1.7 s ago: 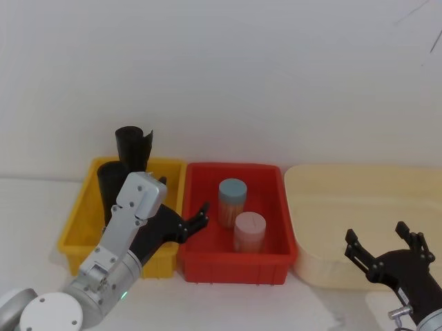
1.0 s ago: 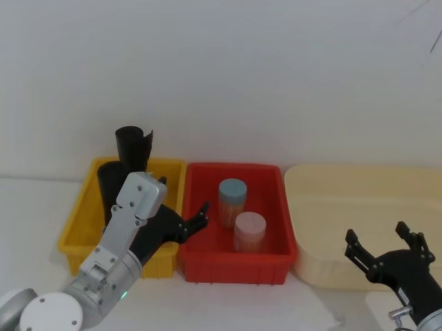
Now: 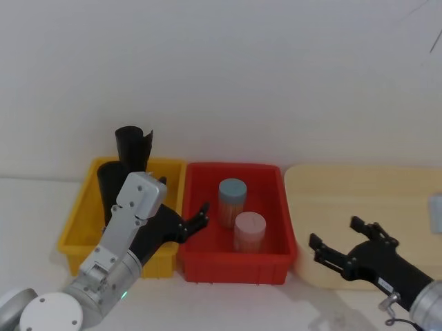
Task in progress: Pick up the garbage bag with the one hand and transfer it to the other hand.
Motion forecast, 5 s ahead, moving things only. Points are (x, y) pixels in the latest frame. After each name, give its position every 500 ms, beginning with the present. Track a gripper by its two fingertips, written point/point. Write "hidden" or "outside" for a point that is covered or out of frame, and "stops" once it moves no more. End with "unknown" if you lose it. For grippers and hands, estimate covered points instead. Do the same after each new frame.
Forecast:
pink-lidded toothpick jar: (249, 235) (249, 235) (249, 235) (249, 235) (249, 235) (249, 235) (246, 236) (251, 226) (281, 184) (337, 167) (359, 203)
robot's right gripper: (311, 239)/(350, 221) (276, 242)/(309, 218) (257, 235)/(288, 210) (244, 233)/(274, 206) (235, 235)/(263, 207) (230, 240)/(257, 212) (233, 237)/(251, 218) (236, 227)/(255, 208) (265, 178)/(287, 160) (330, 150)/(355, 134) (354, 179)/(379, 164)

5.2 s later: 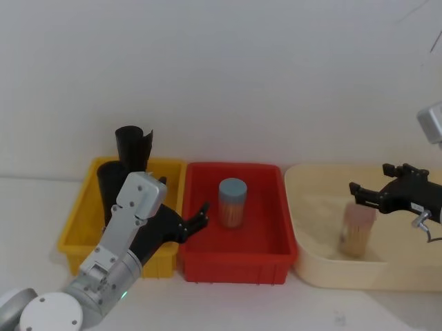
pink-lidded toothpick jar: (358, 230) (354, 215) stops
black garbage bag roll: (118, 203) (118, 203) (118, 203) (118, 203) (118, 203) (118, 203) (118, 203) (119, 204) (121, 205) (123, 205) (139, 187)
robot's left gripper: (168, 176)/(209, 201) (168, 176)/(209, 201) (170, 184)/(210, 212) (136, 208)/(177, 233) (89, 207)/(136, 227) (69, 192)/(117, 210) (79, 180)/(124, 198) (101, 179)/(142, 196) (113, 180)/(148, 195) (123, 184)/(142, 192) (137, 167)/(153, 174)
robot's right gripper: (352, 188)/(382, 169) (350, 199)/(385, 176) (350, 201)/(385, 179) stops

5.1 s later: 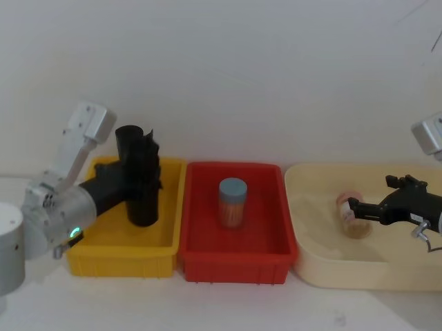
black garbage bag roll: (143, 182) (184, 156) (214, 157) (223, 157) (226, 154) (234, 150) (249, 154) (259, 155) (262, 153) stops
robot's left gripper: (144, 157)/(160, 164) (186, 132)/(201, 140) (218, 133)/(232, 141) (227, 133)/(242, 142) (229, 132)/(244, 140) (237, 127)/(251, 134) (254, 133)/(268, 139) (264, 132)/(277, 138) (267, 130)/(280, 136) stops
robot's right gripper: (350, 202)/(385, 180) (350, 202)/(385, 180) (350, 202)/(385, 180) (334, 197)/(367, 174) (296, 194)/(325, 169) (277, 193)/(303, 168) (271, 188)/(297, 164) (261, 185)/(286, 161) (241, 188)/(265, 165) (230, 182)/(250, 163) (231, 177)/(244, 165)

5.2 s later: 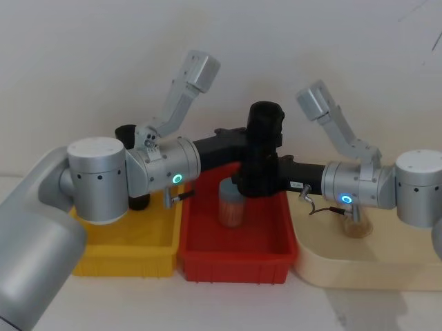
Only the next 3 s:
pink-lidded toothpick jar: (354, 215) (354, 215) (354, 215) (369, 214) (367, 216) (362, 217) (361, 217)
black garbage bag roll: (262, 149) (278, 146) (323, 147) (336, 182) (336, 193) stops
robot's left gripper: (268, 129)/(282, 135) (261, 126)/(291, 139) stops
robot's right gripper: (232, 176)/(245, 164) (250, 171)/(264, 160) (300, 171)/(315, 162) (320, 185)/(343, 170) (322, 195)/(348, 174) (328, 194)/(354, 174) (354, 191)/(385, 174)

